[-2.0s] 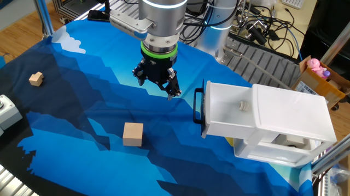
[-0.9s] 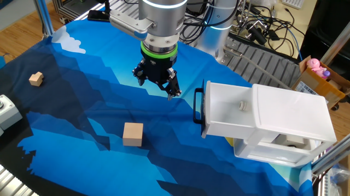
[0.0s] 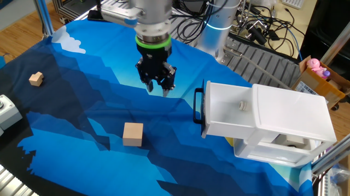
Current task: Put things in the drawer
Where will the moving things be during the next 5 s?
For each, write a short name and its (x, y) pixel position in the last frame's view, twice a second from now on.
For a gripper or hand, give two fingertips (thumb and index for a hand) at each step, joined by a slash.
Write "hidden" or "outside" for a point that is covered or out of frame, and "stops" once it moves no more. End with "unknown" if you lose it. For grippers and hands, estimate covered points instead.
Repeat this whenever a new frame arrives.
large wooden cube: (133, 134) (133, 134) (133, 134) (133, 134) (133, 134) (132, 134) (132, 134) (133, 134) (137, 131) (155, 118) (170, 107)
gripper: (167, 96)/(150, 90) (155, 100)/(150, 98) (145, 108)/(145, 108) (139, 120)/(135, 119) (141, 128)/(124, 122) (144, 133)/(122, 126) (141, 137)/(120, 130) (139, 136)/(123, 132) (141, 135)/(125, 130) (159, 121)/(143, 115) (184, 104)/(167, 97)

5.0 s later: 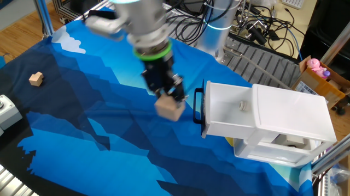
large wooden cube: (170, 107) (193, 96) (207, 90) (208, 93) (206, 95) (207, 96) (209, 95) (211, 95) (226, 97) (228, 99) (228, 100)
gripper: (178, 107)/(162, 101) (208, 90)/(192, 84) (215, 89)/(199, 83) (216, 91)/(203, 85) (214, 93)/(201, 87) (214, 93)/(200, 87) (214, 93)/(199, 88) (219, 93)/(205, 87) (235, 93)/(220, 87) (237, 97)/(223, 89) (237, 99)/(223, 92)

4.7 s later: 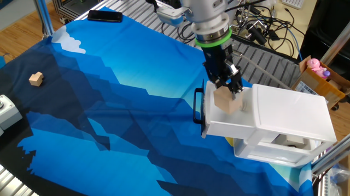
gripper: (237, 98)/(223, 91) (236, 99)/(223, 92) (237, 100)/(224, 93) (239, 99)/(227, 91) (238, 101)/(226, 93) (238, 101)/(226, 93) (237, 100)/(223, 90) (230, 103)/(216, 93) (204, 107)/(203, 106) (188, 110)/(188, 110) (179, 112)/(179, 112)

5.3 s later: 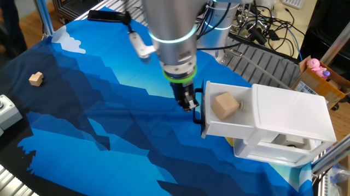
large wooden cube: (225, 106) (229, 105) (232, 105) (235, 105) (238, 105) (245, 106) (250, 107) (255, 108) (259, 109) stops
white drawer with black handle: (235, 111) (239, 111) (242, 111) (245, 111) (248, 111) (255, 112) (261, 113) (265, 114) (270, 114) stops
human hand: outside outside (9, 18)/(13, 24) outside outside outside (8, 50)/(10, 55) (21, 59)/(21, 60) (34, 68)/(32, 65) (37, 71)/(34, 66) (37, 71)/(34, 66)
gripper: (189, 111)/(189, 111) (192, 108)/(192, 108) (196, 107)/(196, 107) (198, 106)/(198, 106) (204, 106)/(204, 106) (209, 106)/(209, 106) (217, 106)/(217, 106) (224, 106)/(224, 106) (227, 106)/(227, 106) (226, 107)/(226, 107) (227, 109)/(227, 109)

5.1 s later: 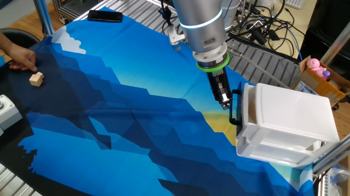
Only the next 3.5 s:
white drawer with black handle: (271, 114) (273, 115) (273, 115) (274, 115) (277, 115) (283, 117) stops
gripper: (227, 109)/(227, 109) (230, 107)/(230, 107) (230, 107)/(230, 107) (229, 108)/(229, 108) (235, 109)/(235, 109) (240, 110)/(240, 110) (238, 113)/(238, 113) (230, 118)/(230, 118)

